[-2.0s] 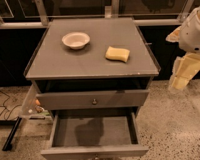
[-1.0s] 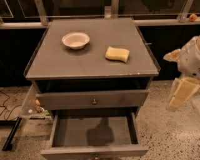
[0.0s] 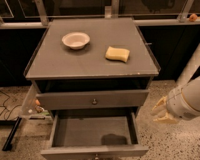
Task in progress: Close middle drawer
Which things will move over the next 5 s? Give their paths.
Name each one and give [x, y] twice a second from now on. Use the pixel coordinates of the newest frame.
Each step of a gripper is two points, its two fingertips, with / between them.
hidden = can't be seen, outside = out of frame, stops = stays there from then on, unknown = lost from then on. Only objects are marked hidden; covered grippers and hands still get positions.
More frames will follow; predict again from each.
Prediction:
robot gripper: [151, 113]/[153, 120] [149, 119]/[150, 122] [140, 131]/[141, 134] [135, 135]/[135, 138] [132, 137]/[132, 140] [129, 143]/[130, 146] [126, 154]/[127, 158] [122, 158]/[123, 159] [120, 159]/[121, 159] [120, 159]/[121, 159] [122, 154]/[122, 159]

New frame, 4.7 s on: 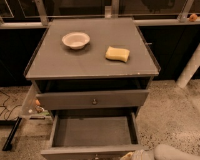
gray wooden drawer with metal knob: [95, 134] [95, 132] [95, 129] [95, 125] [95, 123] [95, 120] stops
robot gripper: [120, 159]/[121, 159] [123, 152]/[122, 159] [126, 145]/[123, 159] [124, 137]/[122, 153] [119, 128]/[118, 133] [119, 126]/[119, 130] [124, 127]/[123, 130] [128, 132]/[128, 134] [128, 142]/[128, 144] [122, 140]/[122, 142] [120, 135]/[120, 137]

